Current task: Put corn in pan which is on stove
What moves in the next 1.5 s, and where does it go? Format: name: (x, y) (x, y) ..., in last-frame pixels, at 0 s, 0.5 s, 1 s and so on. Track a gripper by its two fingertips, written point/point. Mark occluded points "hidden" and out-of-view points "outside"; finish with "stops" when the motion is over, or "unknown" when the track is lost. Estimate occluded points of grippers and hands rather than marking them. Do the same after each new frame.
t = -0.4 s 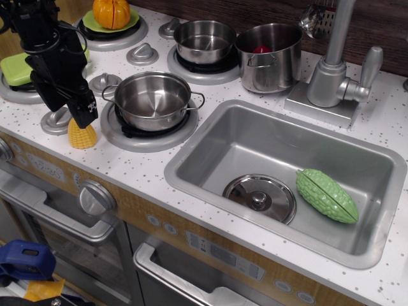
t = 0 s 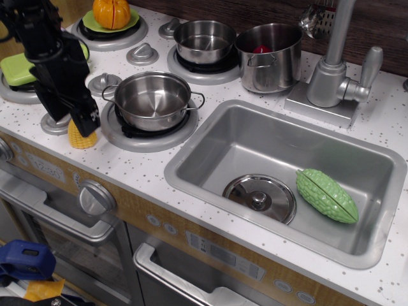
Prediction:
yellow toy corn: (82, 134) (84, 129) (91, 105) (99, 81)
black robot gripper: (89, 135)/(59, 119) (91, 141)/(67, 129) (99, 118)/(75, 105) (108, 95)/(83, 80)

